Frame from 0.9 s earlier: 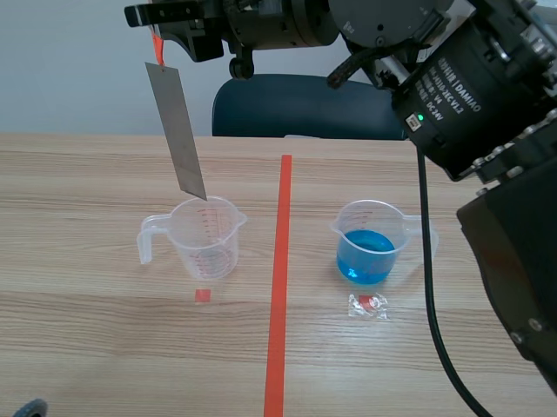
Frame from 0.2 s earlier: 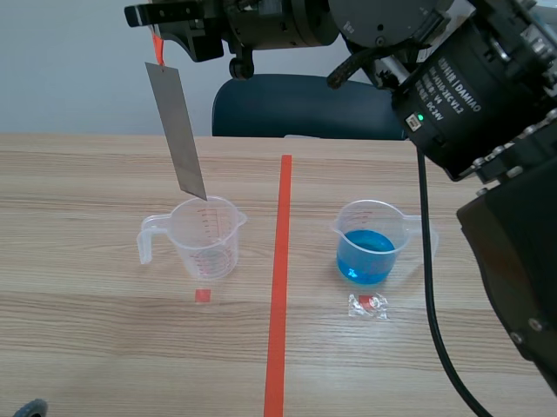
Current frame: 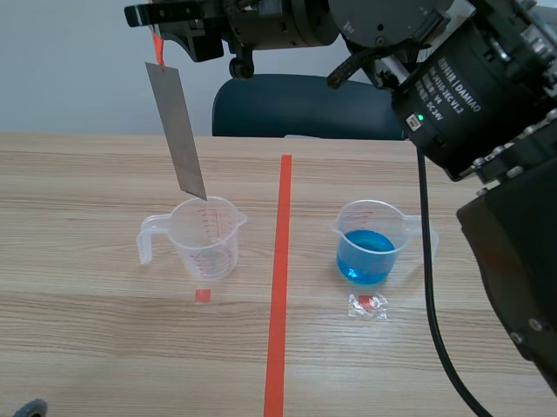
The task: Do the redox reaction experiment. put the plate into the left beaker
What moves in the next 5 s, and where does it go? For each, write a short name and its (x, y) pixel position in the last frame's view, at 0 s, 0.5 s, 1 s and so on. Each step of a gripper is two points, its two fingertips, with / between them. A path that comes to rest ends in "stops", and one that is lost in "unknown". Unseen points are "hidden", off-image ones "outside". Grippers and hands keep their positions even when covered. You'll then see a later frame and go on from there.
gray metal plate with red tab: (177, 129) (177, 129) (177, 129) (179, 135) (182, 143) (184, 150) (184, 161) (191, 179) (195, 198) (196, 212) (193, 216)
robot's right gripper: (160, 15)/(162, 15) (160, 15)/(162, 15) (160, 15)/(162, 15) (166, 38)/(168, 38) (174, 36)/(176, 36) (168, 56)/(170, 55) (157, 64)/(158, 63) (171, 99)/(173, 98) (183, 118)/(185, 117) (173, 141)/(174, 140) (174, 143)/(175, 142)

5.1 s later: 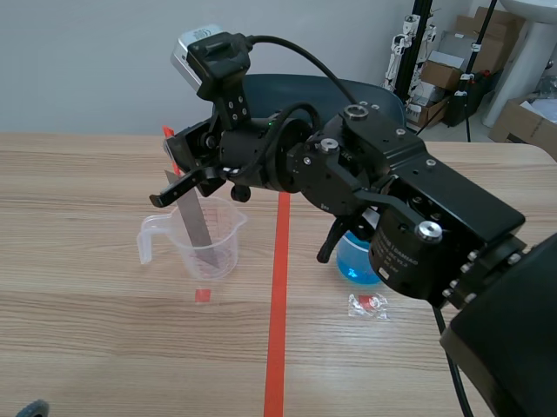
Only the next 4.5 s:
gray metal plate with red tab: (192, 216) (193, 215) (210, 212) (217, 211) stops
robot's right gripper: (174, 144)/(175, 143) (175, 142)/(177, 141) (150, 167)/(213, 121) stops

